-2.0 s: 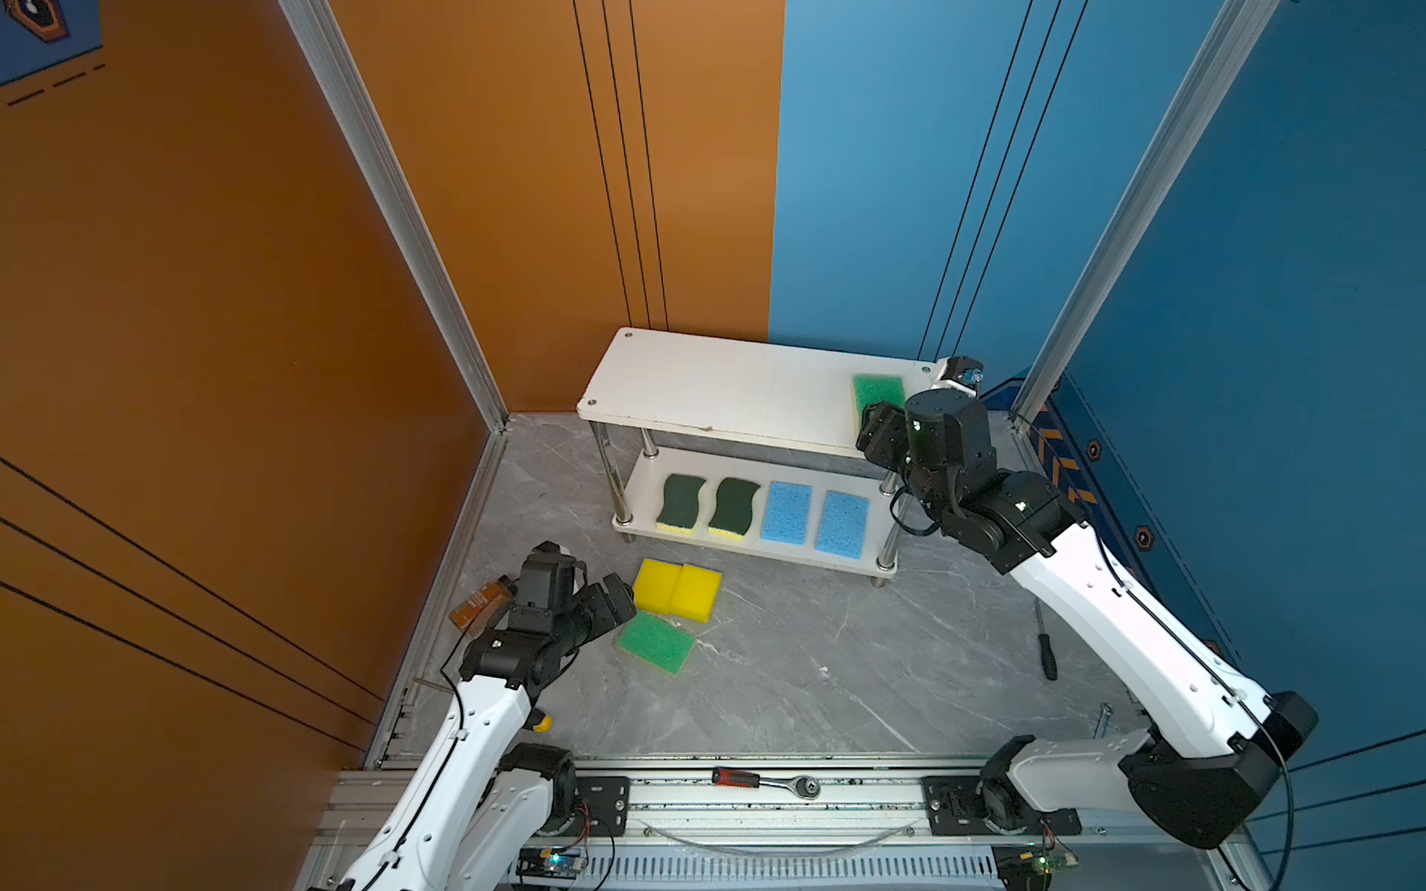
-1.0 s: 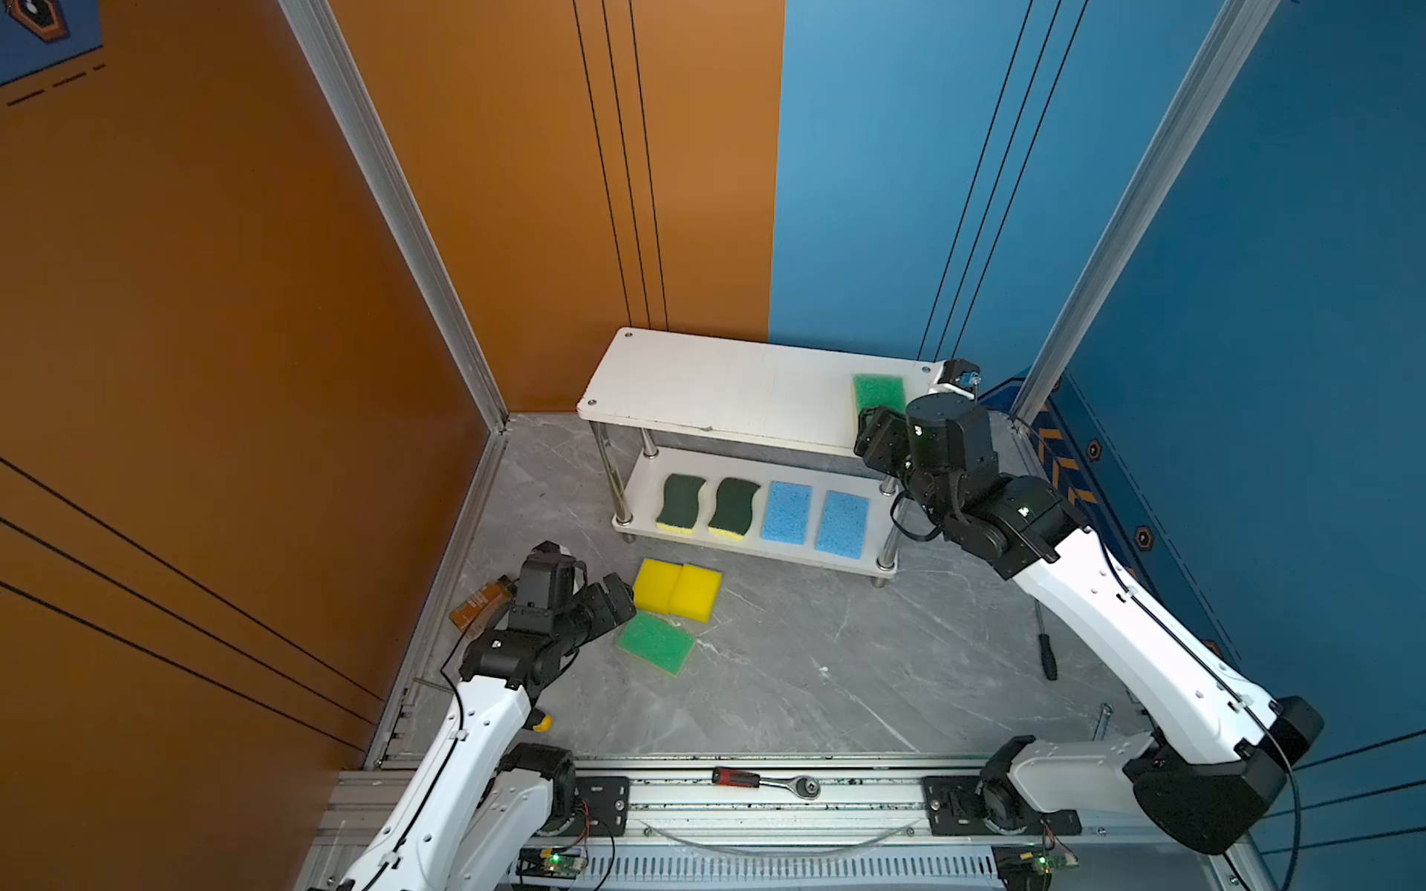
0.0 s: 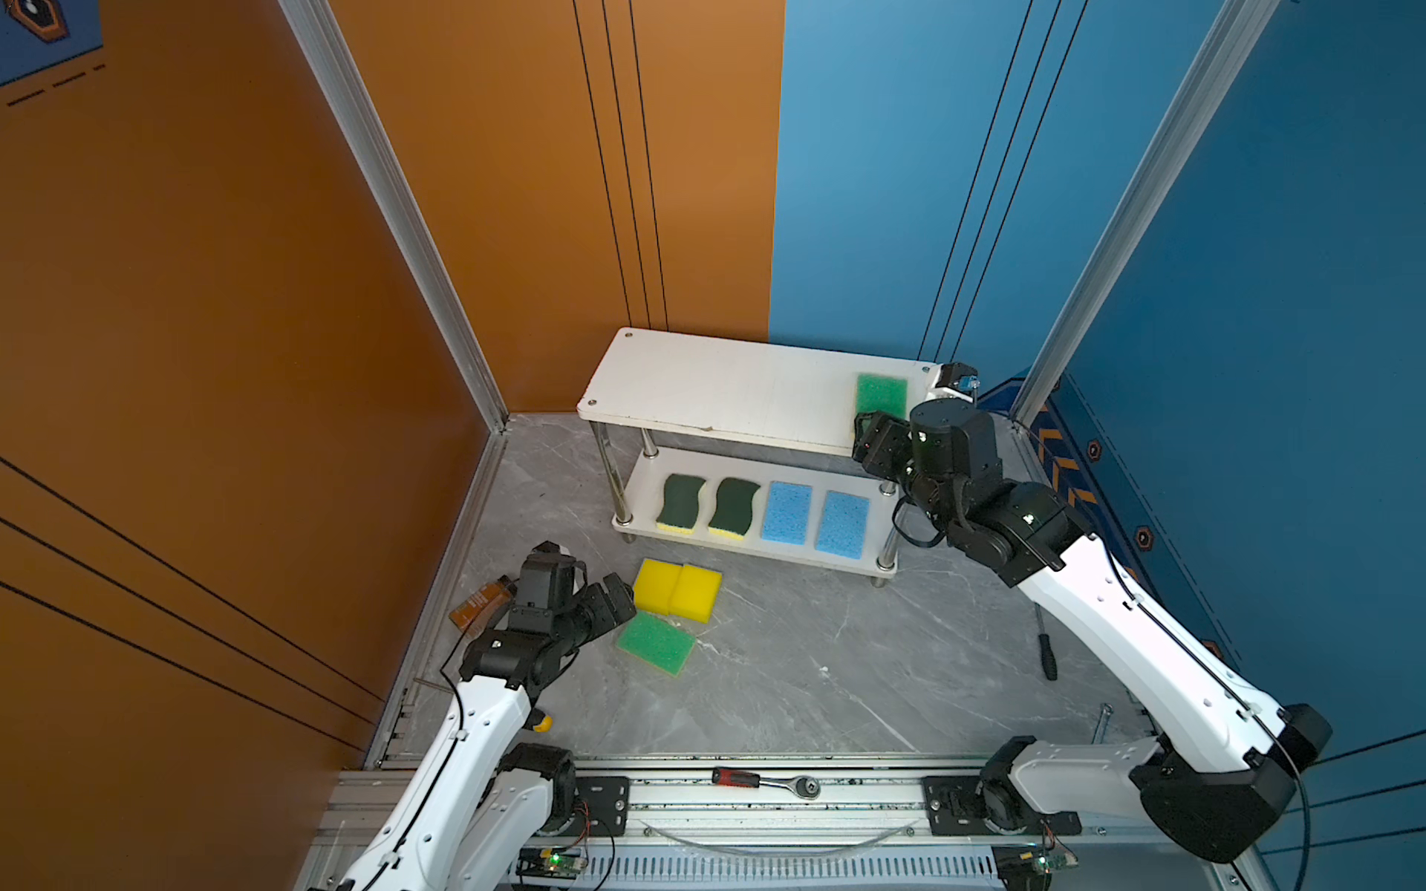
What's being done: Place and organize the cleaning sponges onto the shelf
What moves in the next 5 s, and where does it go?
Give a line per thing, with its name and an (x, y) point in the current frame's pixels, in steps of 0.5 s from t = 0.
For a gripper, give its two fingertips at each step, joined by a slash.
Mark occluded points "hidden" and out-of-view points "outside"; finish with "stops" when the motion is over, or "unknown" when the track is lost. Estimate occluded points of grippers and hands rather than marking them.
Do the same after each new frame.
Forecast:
robot's left gripper: (582, 619)/(630, 591) (583, 619)/(632, 592) (597, 625)/(646, 600) (608, 636)/(657, 609) (619, 665)/(670, 639) (611, 680)/(662, 652) (611, 677)/(661, 650) (611, 677)/(661, 650) (610, 680)/(660, 652) stops
robot's right gripper: (861, 418)/(905, 433) (889, 419)/(937, 436) (854, 467)/(902, 464) (796, 558)/(838, 526) (738, 631)/(773, 592) (713, 647)/(750, 609) (698, 630)/(735, 596) (698, 632)/(734, 598) (692, 638)/(728, 603) (680, 650)/(714, 615) (708, 621)/(747, 591)

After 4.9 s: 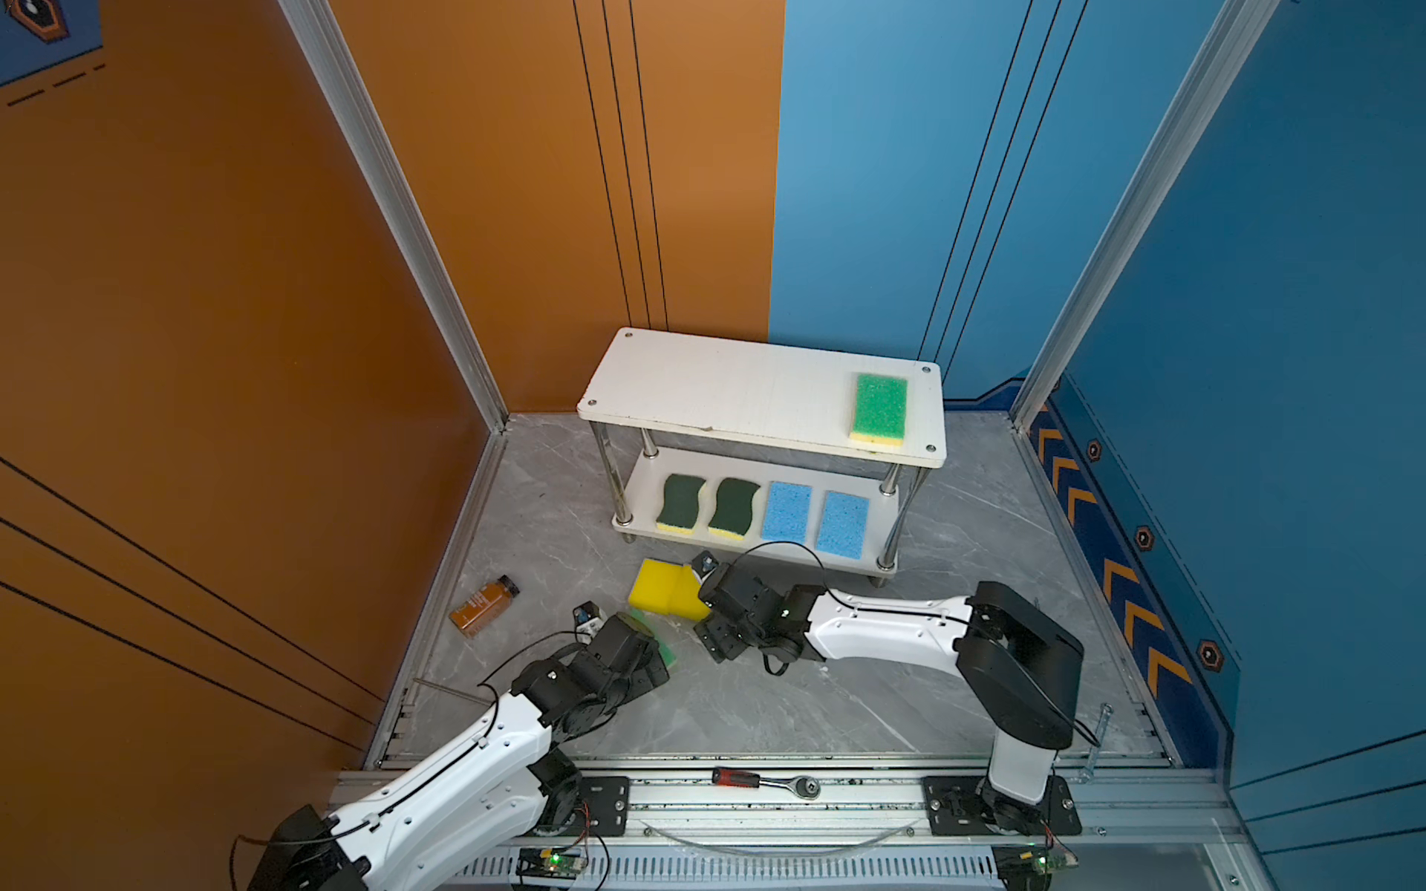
green and yellow sponge: (646, 642) hidden hidden hidden hidden hidden hidden hidden (662, 617) (664, 597) (676, 560)
robot's left gripper: (606, 687)/(658, 660) (611, 681)/(664, 656) (618, 673)/(670, 647) (621, 667)/(672, 642) (626, 665)/(675, 644) (636, 666)/(677, 652) (642, 666)/(679, 657) (646, 659)/(683, 655) (650, 644)/(687, 642) (652, 624)/(689, 623) (664, 581)/(704, 584)
robot's right gripper: (703, 631)/(740, 600) (723, 615)/(763, 586) (731, 621)/(771, 593) (736, 620)/(776, 593) (738, 619)/(778, 593) (747, 620)/(787, 595) (753, 614)/(793, 590) (754, 612)/(795, 589) (759, 609)/(801, 586) stops

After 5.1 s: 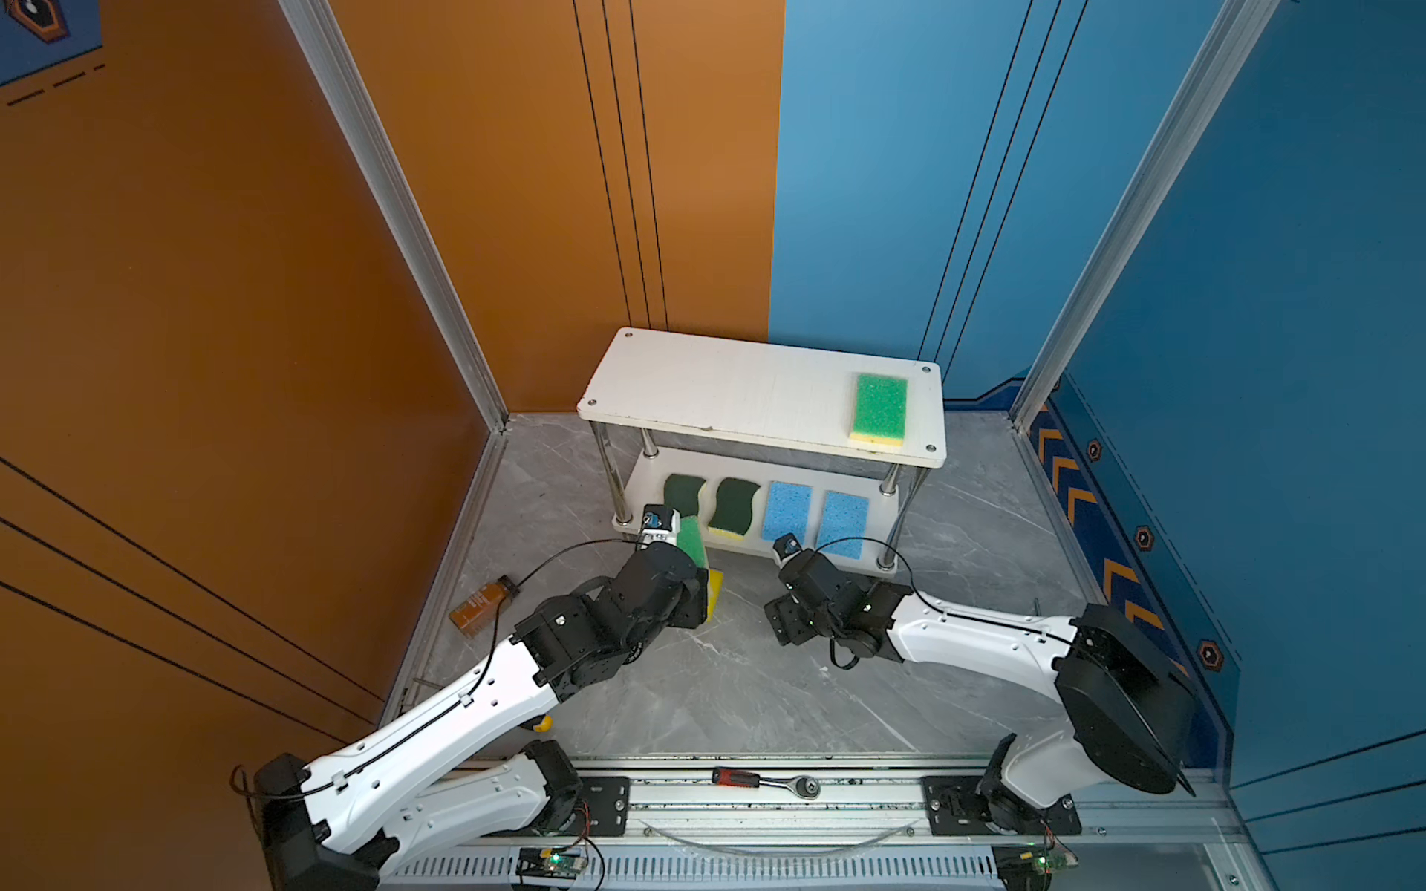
green and yellow sponge: (680, 552) (693, 500) (722, 452) (781, 408) (819, 383) (828, 381) (825, 384) (822, 388) (814, 393) (804, 398) (802, 399)
robot's left gripper: (667, 573)/(707, 576) (675, 526)/(718, 532) (698, 473)/(744, 483) (753, 416)/(800, 433) (794, 387)/(837, 409) (798, 385)/(838, 408) (794, 387)/(835, 411) (791, 388)/(836, 411) (782, 384)/(832, 408) (773, 379)/(832, 405) (770, 370)/(831, 397)
robot's right gripper: (770, 612)/(811, 590) (771, 611)/(813, 589) (773, 616)/(814, 594) (769, 623)/(810, 600) (773, 634)/(814, 610) stops

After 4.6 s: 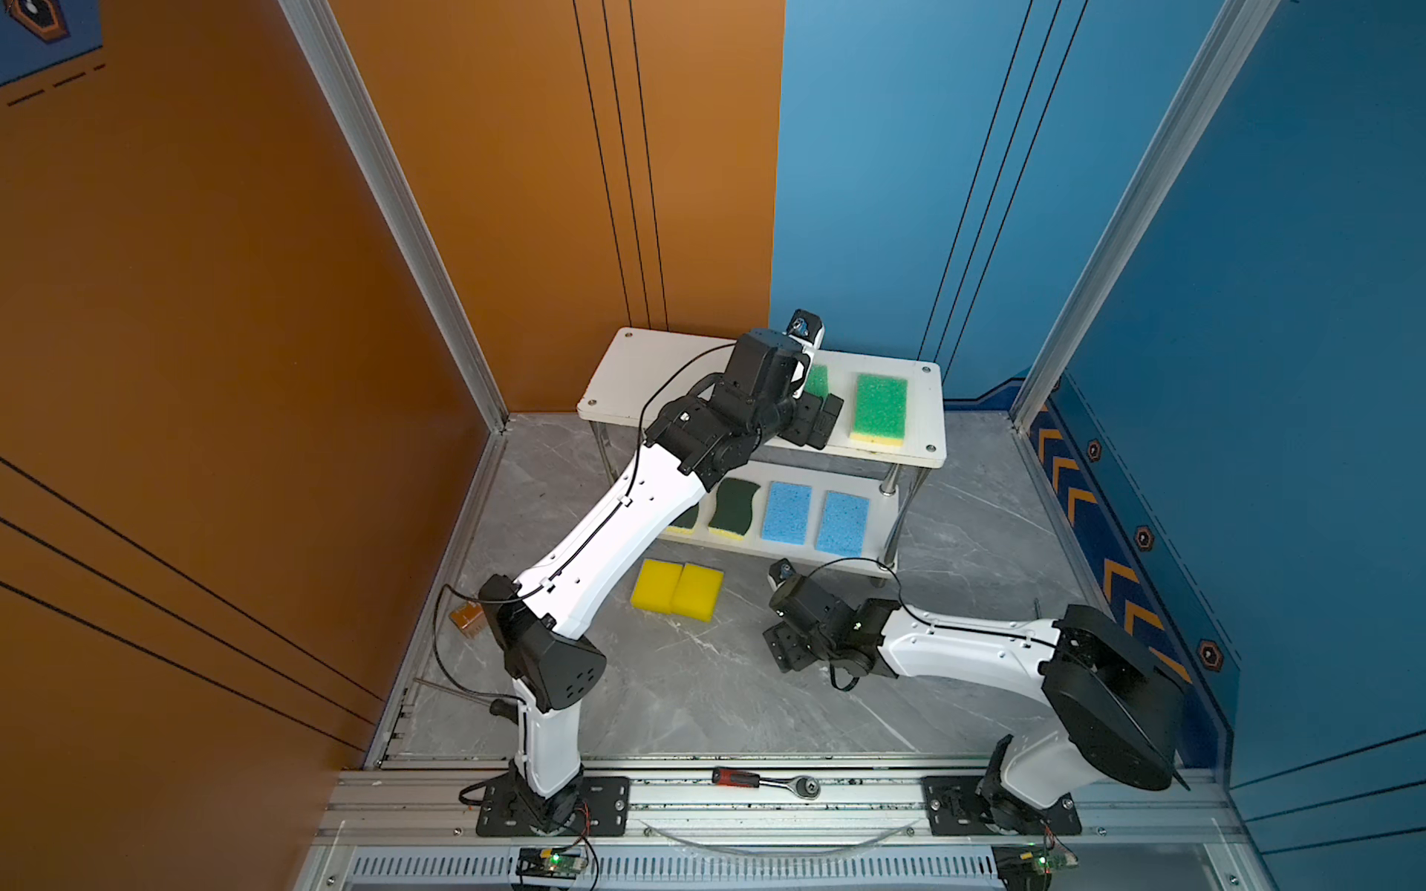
yellow sponge: (697, 593) (697, 593) (697, 593) (697, 593) (697, 593) (697, 593) (700, 604) (705, 624) (706, 624) hidden hidden
robot's left gripper: (772, 376)/(833, 403) (767, 368)/(829, 395) (710, 404)/(779, 434) (622, 545)/(687, 553) (596, 617)/(657, 612) (594, 627)/(655, 620) (606, 625)/(664, 618) (627, 623)/(684, 620) (659, 629)/(714, 635) (678, 622)/(732, 630) (682, 631)/(738, 640)
robot's right gripper: (772, 641)/(813, 617) (771, 642)/(812, 617) (764, 639)/(805, 615) (736, 619)/(778, 595) (694, 611)/(735, 589) (699, 593)/(742, 577) (701, 614)/(743, 595) (711, 622)/(754, 600) (752, 600)/(795, 585) (768, 605)/(811, 593) (770, 601)/(812, 591)

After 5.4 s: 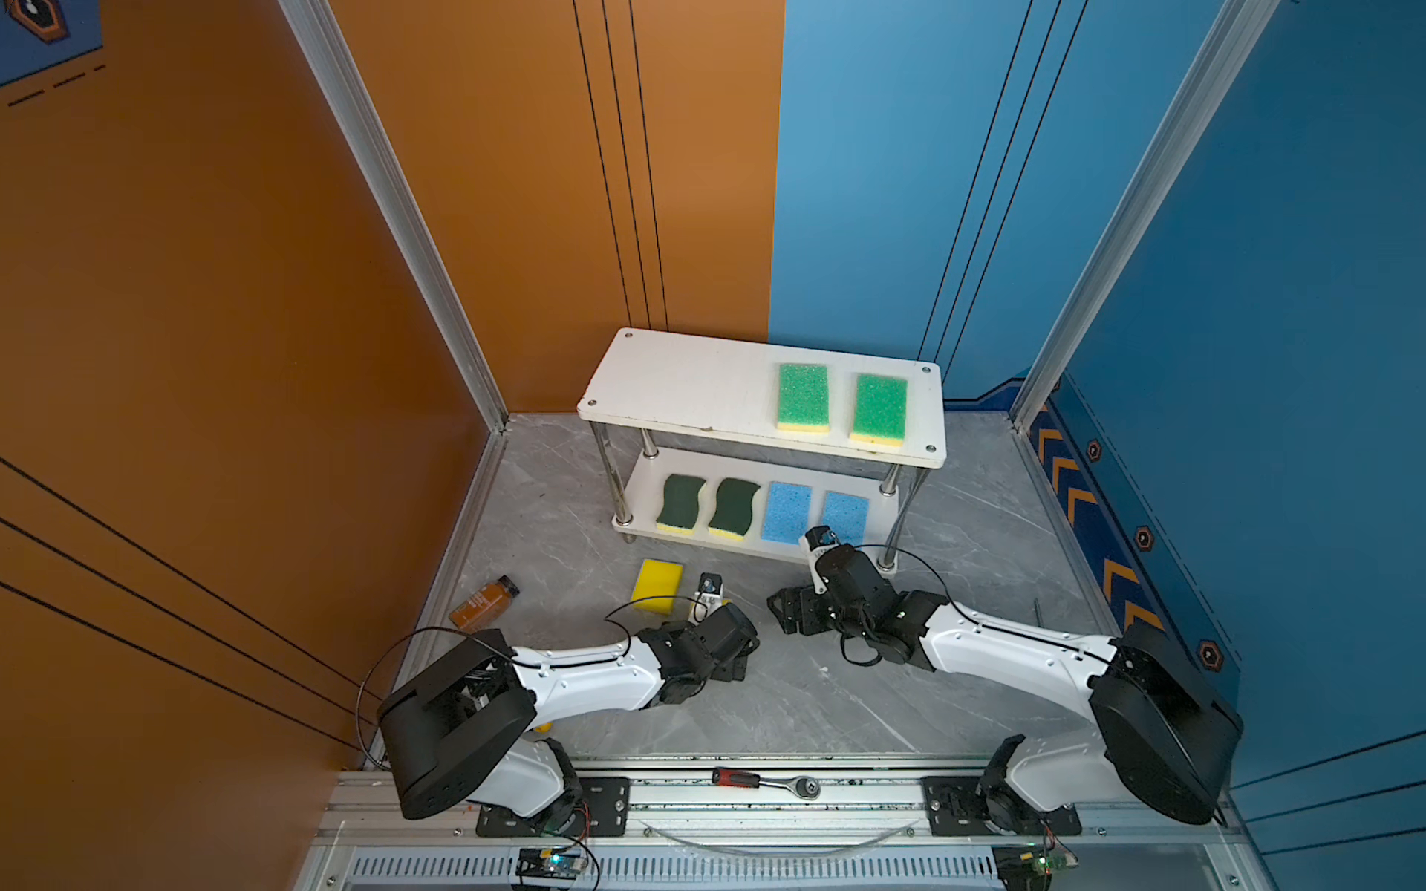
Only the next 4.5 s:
yellow sponge: (709, 624) (709, 624) (710, 618) (709, 588) (691, 521) (710, 418) (732, 366) (745, 365) (741, 373) (733, 378)
robot's left gripper: (688, 636)/(739, 644) (684, 641)/(726, 647) (690, 639)/(723, 645) (688, 610)/(723, 616) (669, 546)/(706, 554) (682, 442)/(725, 452) (702, 375)/(743, 382) (722, 387)/(759, 392) (720, 401)/(757, 405) (707, 400)/(748, 403)
robot's right gripper: (771, 601)/(813, 592) (771, 601)/(812, 592) (773, 602)/(814, 594) (775, 604)/(816, 596) (773, 615)/(814, 607) (759, 614)/(801, 605) (754, 616)/(796, 606) (748, 610)/(788, 601) stops

